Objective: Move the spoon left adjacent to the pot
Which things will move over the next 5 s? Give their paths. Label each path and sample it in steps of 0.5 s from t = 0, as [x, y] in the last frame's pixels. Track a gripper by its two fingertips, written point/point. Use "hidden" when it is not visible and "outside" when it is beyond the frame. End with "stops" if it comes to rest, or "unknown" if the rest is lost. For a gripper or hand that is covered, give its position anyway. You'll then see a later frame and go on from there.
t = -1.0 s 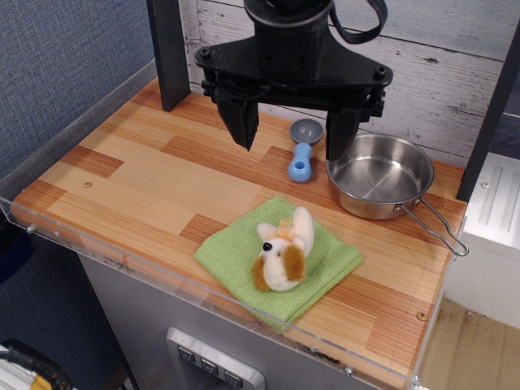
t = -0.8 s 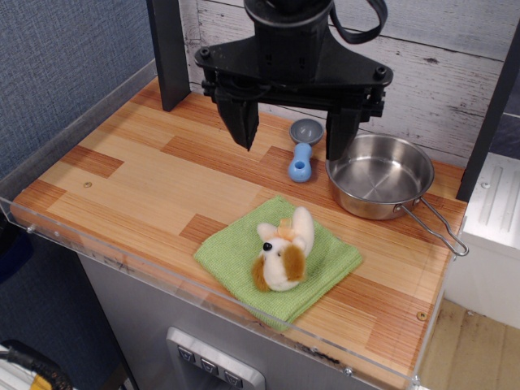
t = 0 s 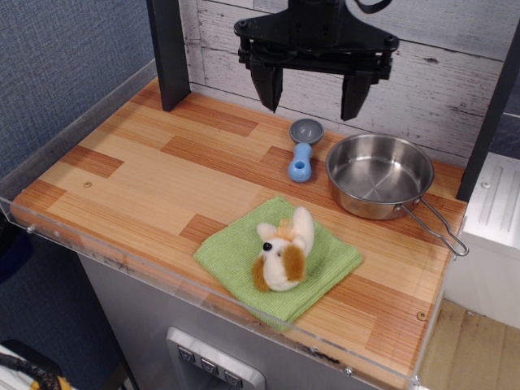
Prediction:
blue-handled grey spoon: [304, 149] [304, 149] [304, 149] [304, 149] [304, 149] [305, 144] [307, 134] [281, 77] [155, 63] [69, 105] [42, 144]
steel pot with wire handle: [383, 180] [383, 180] [383, 180] [389, 181] [398, 183] stops
black robot gripper: [273, 112]/[346, 120] [263, 117]/[325, 120] [259, 133]/[315, 132] [269, 153]/[323, 153] [280, 173]/[327, 174] [287, 171]/[324, 173] [292, 160]/[322, 161] [264, 108]/[299, 108] [139, 97]/[177, 97] [57, 139]/[96, 135] [31, 178]/[68, 174]

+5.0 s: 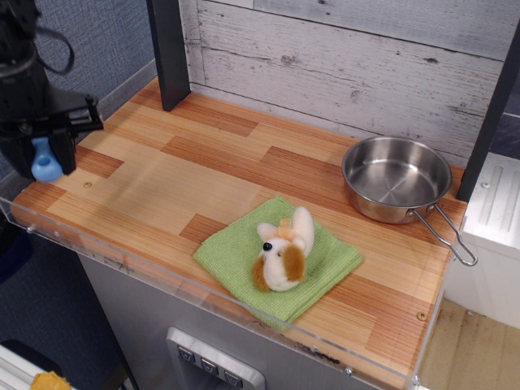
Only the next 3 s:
blue-handled grey spoon: [42, 144] [60, 151] [86, 158] [97, 163] stops
black robot gripper: [31, 178]/[68, 174] [51, 182]/[83, 179] [76, 187]/[106, 186] [84, 190]/[118, 187] [73, 192]/[128, 186] [84, 157]/[143, 152] [110, 113]/[169, 108]

